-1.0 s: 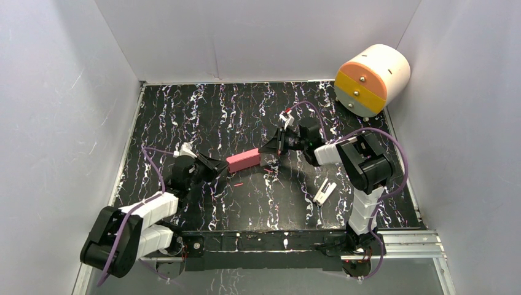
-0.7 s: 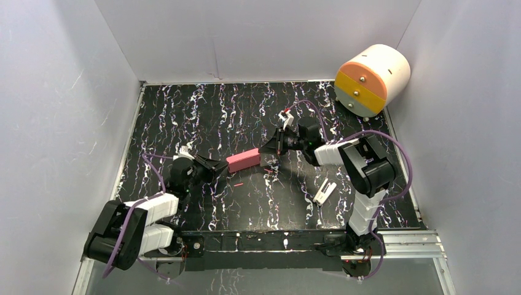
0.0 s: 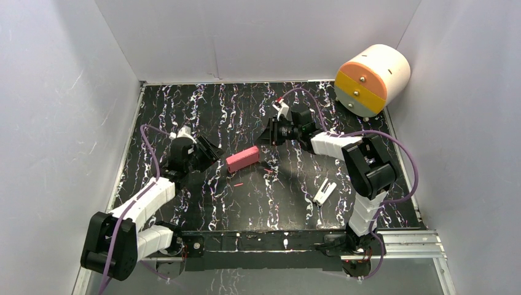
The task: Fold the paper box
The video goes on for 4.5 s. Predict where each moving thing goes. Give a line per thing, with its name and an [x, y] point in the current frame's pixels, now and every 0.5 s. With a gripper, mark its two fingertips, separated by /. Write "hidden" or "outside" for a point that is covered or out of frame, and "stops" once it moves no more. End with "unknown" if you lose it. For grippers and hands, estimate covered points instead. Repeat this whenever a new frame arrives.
robot's left gripper: [215, 158]/[224, 151] [218, 142]/[233, 145] [239, 148]/[251, 159] [248, 156]/[251, 160] [251, 154]/[252, 159] [252, 155]/[253, 172] [232, 128]/[250, 145] [171, 131]/[198, 129] [157, 144]/[184, 140] [160, 146]/[186, 142]
robot's right gripper: [255, 142]/[258, 141] [267, 128]/[280, 123] [293, 138]/[312, 130] [300, 138]/[321, 130] [307, 141]/[329, 132] [307, 142]/[330, 134] [313, 145]/[336, 138] [333, 140]/[360, 137] [346, 138]/[374, 140] [346, 138]/[374, 139]

